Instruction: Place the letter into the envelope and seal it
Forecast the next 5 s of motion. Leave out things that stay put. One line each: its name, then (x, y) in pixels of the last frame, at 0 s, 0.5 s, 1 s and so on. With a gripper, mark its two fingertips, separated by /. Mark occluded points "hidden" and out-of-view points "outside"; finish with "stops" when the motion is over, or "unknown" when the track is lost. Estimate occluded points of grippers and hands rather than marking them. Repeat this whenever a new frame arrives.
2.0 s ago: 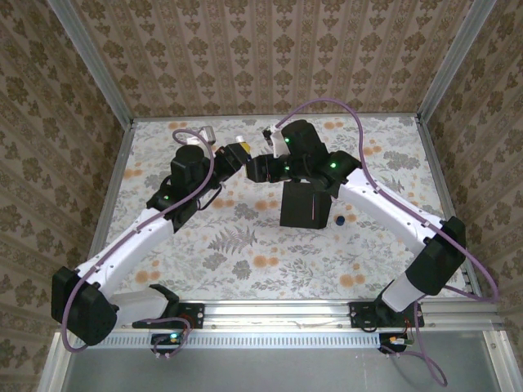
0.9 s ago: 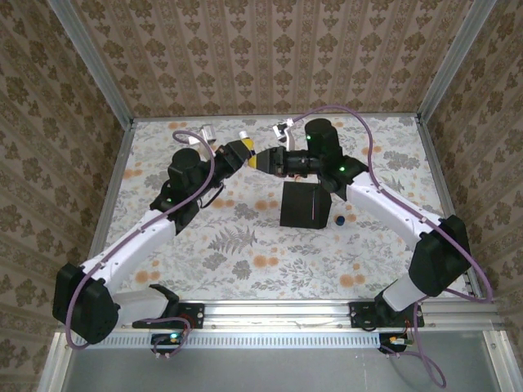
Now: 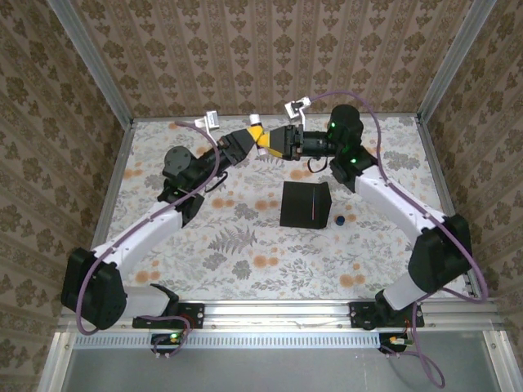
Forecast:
blue and white glue stick: (259, 135) (248, 145) (249, 147) (249, 147) (249, 146) (250, 143) (255, 137) (262, 131) (266, 138) (253, 145) (250, 146)
robot's left gripper: (259, 130)/(259, 129) (247, 142)/(249, 141) (247, 146)/(250, 144) (247, 146)/(250, 144) (248, 145)/(250, 143) (248, 143)/(251, 141) (253, 134)/(255, 133) (264, 124)/(264, 124) (269, 134)/(269, 134) (247, 143)/(250, 141) (248, 146)/(251, 144)
robot's right gripper: (259, 141)/(260, 144) (261, 162)/(275, 159) (253, 171)/(268, 167) (250, 169)/(262, 166) (249, 167)/(256, 166) (251, 164)/(256, 163) (255, 156)/(257, 157) (261, 152)/(261, 151) (268, 150)/(271, 148) (260, 165)/(274, 160) (249, 172)/(264, 166)

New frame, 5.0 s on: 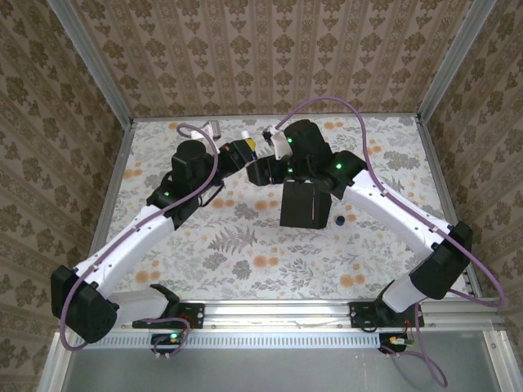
blue and white glue stick: (250, 146) (252, 145) (253, 145) (259, 142) (265, 140) (268, 136) (255, 131) (248, 129) (250, 130) stops
robot's left gripper: (248, 146)/(251, 144) (250, 146)/(253, 144) (252, 146)/(255, 144) (259, 135)/(261, 134) (270, 127)/(271, 128) (267, 130)/(268, 130) (243, 125)/(244, 124) (249, 129)/(250, 127) stops
robot's right gripper: (249, 172)/(264, 166) (250, 170)/(261, 165) (250, 168)/(256, 165) (258, 157)/(260, 157) (266, 153)/(266, 152) (283, 143)/(284, 139) (292, 142)/(300, 153) (275, 139)/(282, 152) (267, 131)/(272, 144) (260, 132)/(264, 144) (257, 133)/(259, 140)

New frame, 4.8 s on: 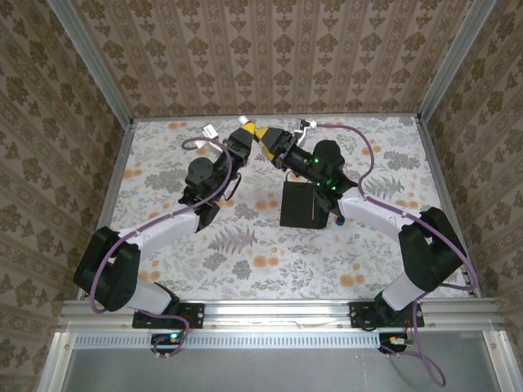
blue and white glue stick: (253, 131) (253, 131) (254, 131) (254, 131) (254, 131) (261, 134) (288, 136) (311, 157) (315, 174) (317, 186) (316, 197)
robot's left gripper: (251, 129)/(252, 127) (251, 129)/(251, 126) (252, 130)/(253, 127) (253, 130)/(253, 128) (253, 131)/(253, 129) (247, 138)/(250, 127) (222, 140)/(233, 129) (235, 163)/(247, 163) (276, 187)/(276, 187) (284, 192)/(284, 192) (289, 187)/(289, 187)
robot's right gripper: (258, 132)/(260, 141) (257, 134)/(258, 140) (256, 136)/(258, 141) (256, 137)/(258, 141) (256, 138)/(257, 141) (261, 139)/(262, 142) (291, 141)/(295, 144) (310, 159)/(316, 162) (316, 176)/(322, 178) (318, 190)/(324, 191) (317, 199)/(324, 200)

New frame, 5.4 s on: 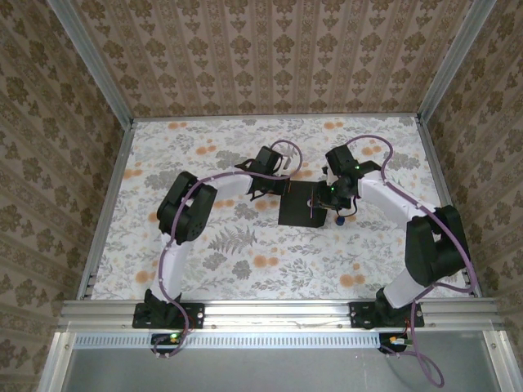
robot's right gripper: (317, 204)/(323, 205) (315, 206)/(321, 207) (313, 198)/(320, 199) (313, 199)/(319, 201) (315, 206)/(321, 207) (315, 203)/(322, 203) (317, 193)/(324, 194) (312, 198)/(319, 198) (315, 206)/(321, 206) (311, 197)/(318, 197) (312, 200)/(318, 200)

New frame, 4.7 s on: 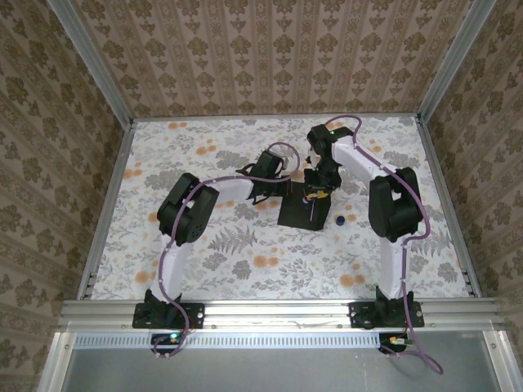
blue and white glue stick: (313, 196) (314, 202) (315, 205) (316, 205) (317, 205) (319, 198) (320, 187) (326, 176) (330, 170) (331, 166) (315, 158)
robot's left gripper: (288, 189)/(289, 189) (289, 189)/(289, 189) (289, 189)/(289, 189) (289, 189)/(289, 189) (289, 190)/(289, 190) (289, 190)/(289, 190) (288, 191)/(289, 191) (288, 191)/(288, 191) (283, 190)/(294, 190) (276, 169)/(294, 166) (260, 168)/(274, 158)
robot's right gripper: (311, 196)/(317, 196) (311, 206)/(318, 206) (313, 200)/(319, 200) (315, 193)/(321, 193) (312, 208)/(318, 208) (318, 197)/(325, 197) (317, 187)/(324, 187) (326, 172)/(333, 172) (332, 173)/(338, 175) (330, 168)/(335, 171) (314, 158)/(318, 161)

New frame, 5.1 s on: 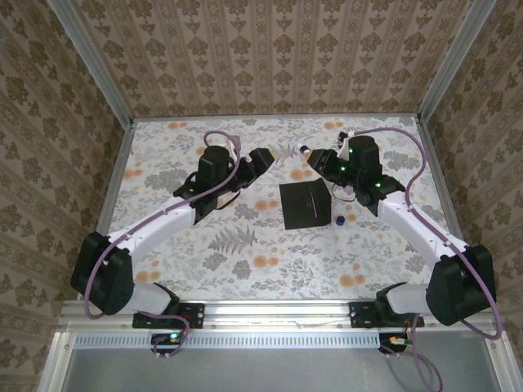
blue and white glue stick: (311, 156) (293, 151) (281, 153) (275, 155) (273, 157) (272, 158) (272, 157) (269, 156) (257, 156) (259, 172) (268, 186)
robot's left gripper: (260, 168)/(273, 157) (261, 162)/(268, 147) (264, 161)/(268, 145) (269, 158)/(270, 142) (273, 158)/(273, 145) (274, 155)/(273, 149) (273, 155)/(273, 149) (276, 154)/(275, 149) (259, 150)/(260, 145) (260, 168)/(264, 166) (282, 191)/(286, 189)
robot's right gripper: (308, 157)/(312, 160) (288, 154)/(292, 157) (278, 155)/(282, 158) (273, 158)/(277, 160) (270, 160)/(274, 162) (269, 161)/(273, 163) (269, 160)/(272, 163) (274, 161)/(286, 167) (306, 151)/(318, 158) (335, 152)/(346, 160) (344, 172)/(347, 173)

